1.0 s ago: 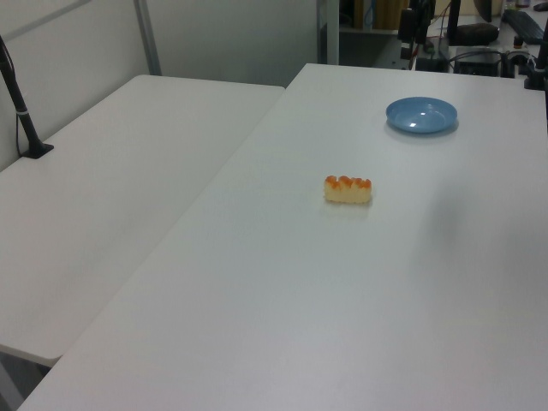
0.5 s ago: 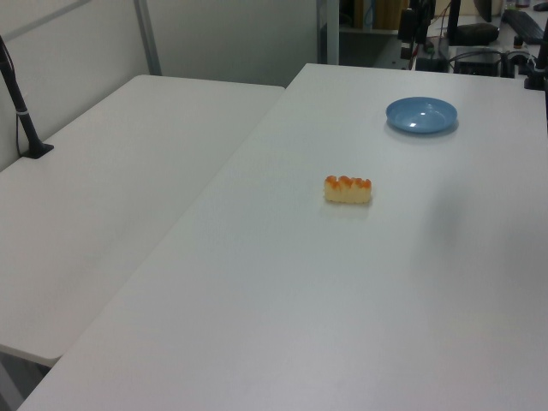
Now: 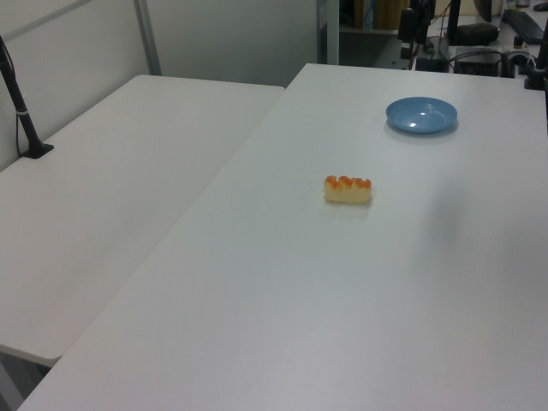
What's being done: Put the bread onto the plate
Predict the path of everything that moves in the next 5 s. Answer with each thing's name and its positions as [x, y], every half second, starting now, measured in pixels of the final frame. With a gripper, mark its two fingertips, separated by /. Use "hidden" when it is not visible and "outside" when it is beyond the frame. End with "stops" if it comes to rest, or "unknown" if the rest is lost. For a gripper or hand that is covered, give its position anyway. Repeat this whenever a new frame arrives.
bread: [348, 189] [348, 189] [348, 189] [348, 189] [348, 189] [348, 189] [348, 189] [348, 189] [347, 189] [352, 155] [382, 109]
gripper: [419, 45]/[406, 59] [419, 45]/[406, 60] [419, 45]/[406, 60] [418, 46]/[406, 61] [415, 53]/[404, 68] [387, 102]/[380, 120] [363, 155]/[354, 175] [357, 177]/[348, 199] [354, 185]/[349, 197] [355, 149]/[350, 158] [392, 99]/[389, 107]

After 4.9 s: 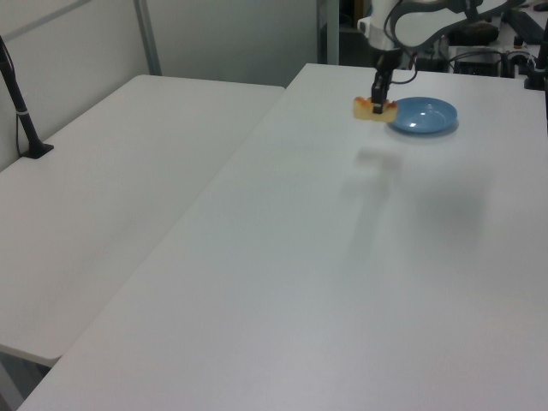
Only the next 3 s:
bread: [375, 110] [401, 107] [413, 110] stops
gripper: [381, 105]/[377, 114] [414, 95]/[411, 103] [419, 106]/[416, 116] [423, 84]/[413, 103] [426, 53]/[411, 66] [419, 46]/[400, 58] [405, 57]/[390, 69]

